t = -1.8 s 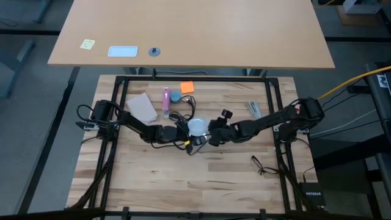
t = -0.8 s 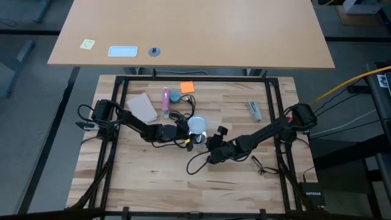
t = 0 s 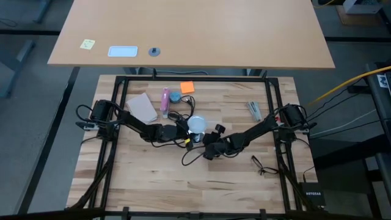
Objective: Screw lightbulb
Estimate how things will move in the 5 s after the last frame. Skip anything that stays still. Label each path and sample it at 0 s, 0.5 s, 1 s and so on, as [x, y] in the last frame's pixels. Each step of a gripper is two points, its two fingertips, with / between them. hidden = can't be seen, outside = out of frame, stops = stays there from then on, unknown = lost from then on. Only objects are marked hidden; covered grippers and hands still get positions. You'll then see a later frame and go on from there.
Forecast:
black power cord: [181, 111] [168, 124] [164, 135] [164, 137] [164, 137] [163, 141] [164, 148] [165, 153] stops
robot's right gripper: [204, 137]/[206, 133] [204, 128]/[206, 124] [211, 125]/[213, 121] [210, 140]/[212, 136] [203, 148]/[205, 144] [204, 142]/[206, 138] [206, 131]/[208, 128] [207, 128]/[209, 124] [209, 134]/[211, 130] [205, 147]/[207, 143] [204, 149]/[206, 145]

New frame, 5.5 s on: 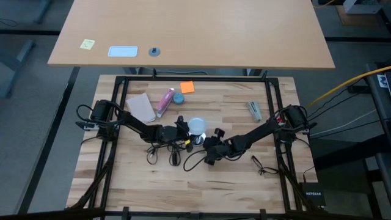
black power cord: [165, 153] [169, 156] [177, 161] [181, 165] [183, 167] [183, 167] [184, 167] [184, 167] [184, 167] [184, 168] [190, 168]
robot's right gripper: [204, 145]/[206, 141] [205, 136]/[206, 132] [205, 130]/[207, 126] [206, 130]/[207, 126] [200, 154]/[201, 149] [193, 153]/[194, 148] [194, 152]/[195, 148] stops

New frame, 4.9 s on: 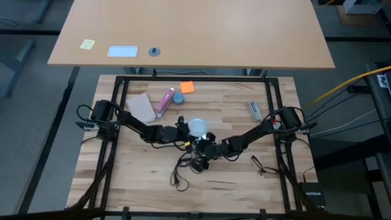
white lightbulb: [197, 128] [197, 128] [197, 123] [196, 117] [196, 115] [196, 114] [195, 114] [194, 114] [193, 112] stops
round white bulb socket: [198, 138] [198, 137] [197, 133] [196, 128] [196, 126] [196, 125] [196, 125] [196, 125] [195, 123] stops
black power cord: [186, 168] [206, 169] [214, 146] [221, 123] [215, 110] [212, 107] [212, 109] stops
robot's left gripper: [199, 131]/[201, 136] [199, 130]/[201, 135] [199, 129]/[201, 134] [199, 122]/[201, 127] [199, 120]/[201, 124] [198, 119]/[201, 124] [197, 117]/[200, 123] [197, 117]/[201, 124] [195, 114]/[199, 121] stops
robot's right gripper: [195, 152]/[196, 147] [200, 148]/[203, 144] [206, 137]/[209, 133] [208, 124]/[210, 120] [209, 116]/[211, 112] [210, 114]/[211, 111] [207, 119]/[208, 115] [208, 121]/[210, 117] stops

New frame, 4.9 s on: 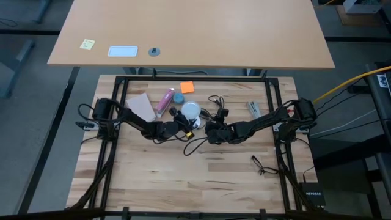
robot's left gripper: [192, 112]/[197, 119] [187, 111]/[193, 118] [185, 118]/[191, 124] [184, 125]/[190, 131] [162, 113]/[170, 120] [149, 111]/[157, 118] [145, 110]/[152, 118] [158, 124]/[162, 130] [164, 118]/[170, 123] [182, 118]/[186, 125] [186, 114]/[189, 122]
robot's right gripper: [210, 120]/[212, 116] [210, 119]/[212, 115] [211, 120]/[212, 116] [212, 118]/[213, 114] [221, 96]/[224, 92] [235, 80]/[238, 75] [222, 104]/[223, 99] [196, 123]/[196, 118] [196, 128]/[195, 124] [204, 121]/[205, 117] [205, 118]/[206, 114]

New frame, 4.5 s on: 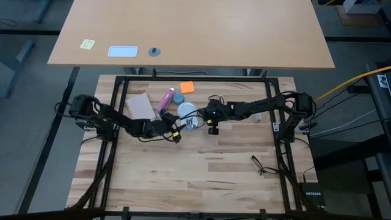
robot's left gripper: [182, 118]/[186, 125] [186, 114]/[189, 122] [183, 113]/[186, 120] [182, 114]/[185, 119] [191, 113]/[194, 119] [196, 113]/[199, 120] [197, 112]/[200, 119] [194, 112]/[198, 119] stops
robot's right gripper: [204, 121]/[205, 117] [205, 118]/[206, 114] [203, 116]/[203, 112] [199, 114]/[199, 110] [197, 113]/[198, 109] [198, 113]/[198, 109] [198, 113]/[198, 109] [198, 113]/[198, 109] [198, 113]/[199, 109] [204, 111]/[205, 107] [203, 120]/[204, 116]

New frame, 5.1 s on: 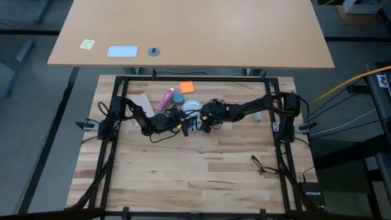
black power cord: [213, 114] [214, 121] [216, 126] [219, 123] [222, 121] [222, 121] [222, 123] [221, 125] [220, 126] [219, 129] [218, 131]
robot's right gripper: [202, 121]/[203, 118] [197, 134]/[199, 131] [201, 124]/[203, 120] [203, 122]/[205, 118] [204, 121]/[206, 117] [205, 124]/[207, 121] [202, 130]/[204, 127] [204, 130]/[206, 126] [209, 118]/[212, 115] [204, 120]/[206, 116] [202, 133]/[204, 130]

